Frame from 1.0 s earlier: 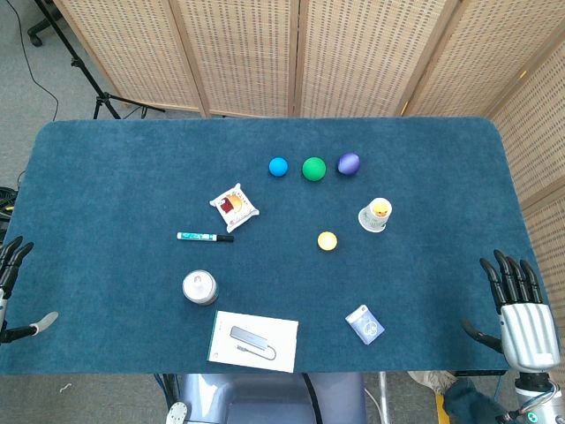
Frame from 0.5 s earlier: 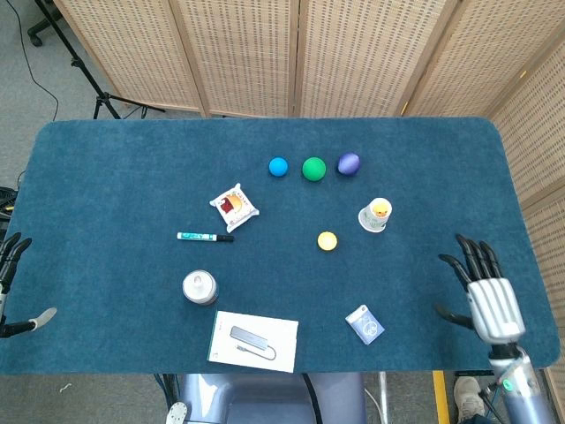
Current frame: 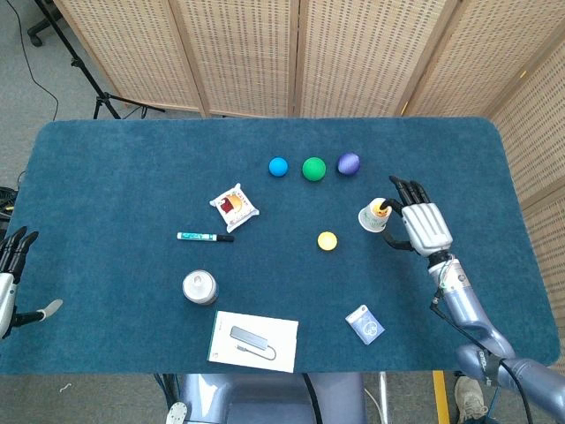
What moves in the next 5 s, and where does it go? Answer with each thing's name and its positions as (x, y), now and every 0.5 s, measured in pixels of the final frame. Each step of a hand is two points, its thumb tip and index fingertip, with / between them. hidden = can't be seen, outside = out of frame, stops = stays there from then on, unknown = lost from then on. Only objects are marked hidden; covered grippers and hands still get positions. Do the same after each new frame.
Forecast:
small yellow toy duck: (380, 209) (380, 209) (380, 209) (380, 209) (370, 213) (343, 231) (322, 238) (320, 238) (324, 240) stops
right robot hand: (384, 231)/(381, 208) (381, 219)/(380, 196) (381, 218)/(380, 198) (379, 216)/(380, 199) (369, 221)/(369, 206) (343, 238)/(340, 223) (321, 246)/(318, 230) (320, 246)/(316, 230) (323, 247)/(319, 231) (324, 248)/(319, 228) (341, 249)/(332, 211)

